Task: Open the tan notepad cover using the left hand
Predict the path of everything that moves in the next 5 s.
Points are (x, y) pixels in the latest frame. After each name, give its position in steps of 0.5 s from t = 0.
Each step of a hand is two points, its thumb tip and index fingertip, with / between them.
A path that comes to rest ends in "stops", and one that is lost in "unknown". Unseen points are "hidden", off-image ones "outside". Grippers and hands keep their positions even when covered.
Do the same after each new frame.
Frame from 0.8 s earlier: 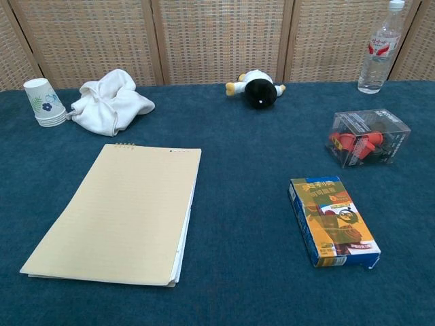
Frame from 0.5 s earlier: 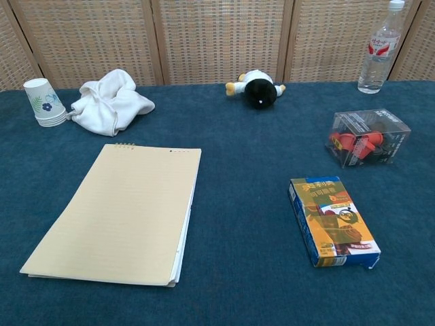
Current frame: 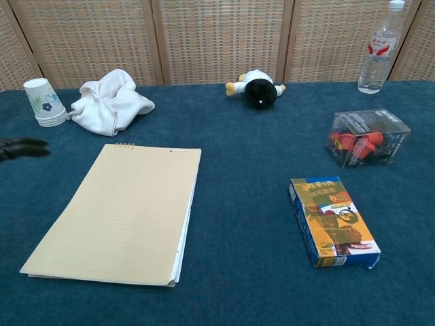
tan spiral notepad: (123, 216) (123, 216) (123, 216) (123, 214) (128, 208) (132, 201) (133, 201) (135, 200) (129, 218) (117, 242) (84, 278)
left robot hand: (0, 214)/(50, 152) (32, 253)/(82, 188) (58, 283)/(107, 216) (59, 276)/(105, 213) (65, 261)/(108, 209) (75, 226)/(116, 181) (77, 222)/(107, 196) (82, 212)/(102, 202) (72, 213)/(87, 210) (51, 228)/(60, 227) (0, 282)/(0, 270)

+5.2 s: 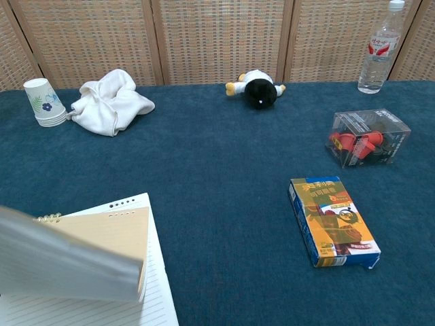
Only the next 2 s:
tan spiral notepad: (77, 278) (69, 216) (68, 204) (79, 224) (82, 228)
left robot hand: outside (10, 105)/(7, 105) (27, 64)/(24, 68) (19, 81)/(11, 35) outside

